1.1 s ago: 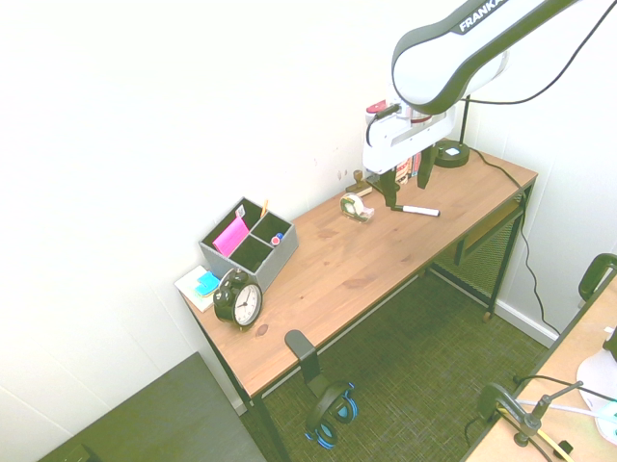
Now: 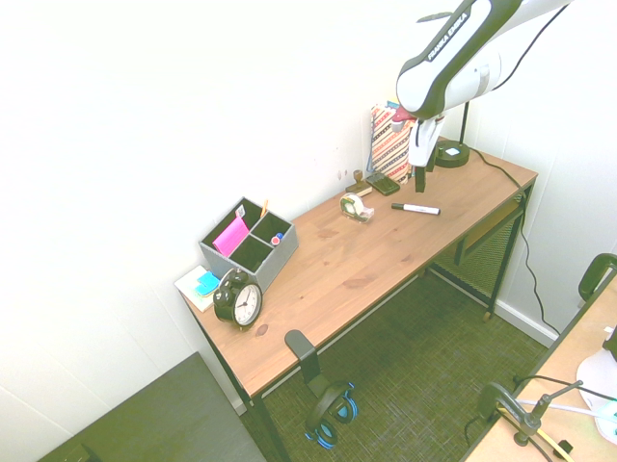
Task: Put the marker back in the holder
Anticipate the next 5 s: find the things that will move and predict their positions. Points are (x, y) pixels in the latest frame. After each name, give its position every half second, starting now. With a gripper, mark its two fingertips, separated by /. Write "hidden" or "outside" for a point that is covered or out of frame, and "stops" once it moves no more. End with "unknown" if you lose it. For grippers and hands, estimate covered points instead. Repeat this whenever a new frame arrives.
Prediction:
white marker with black cap: (415, 209) (415, 209) (415, 209) (416, 208) (406, 210) (366, 222) (326, 234) (278, 247) (259, 250) (261, 252) (253, 268)
robot gripper: (419, 192)/(429, 171) (424, 203)/(431, 183) (424, 210)/(429, 196) (425, 211)/(428, 201) (414, 214)/(417, 208) (371, 225)/(377, 220) (328, 235)/(337, 232) (278, 248)/(288, 245) (256, 252)/(266, 248) (260, 252)/(270, 248) (257, 249)/(274, 244)

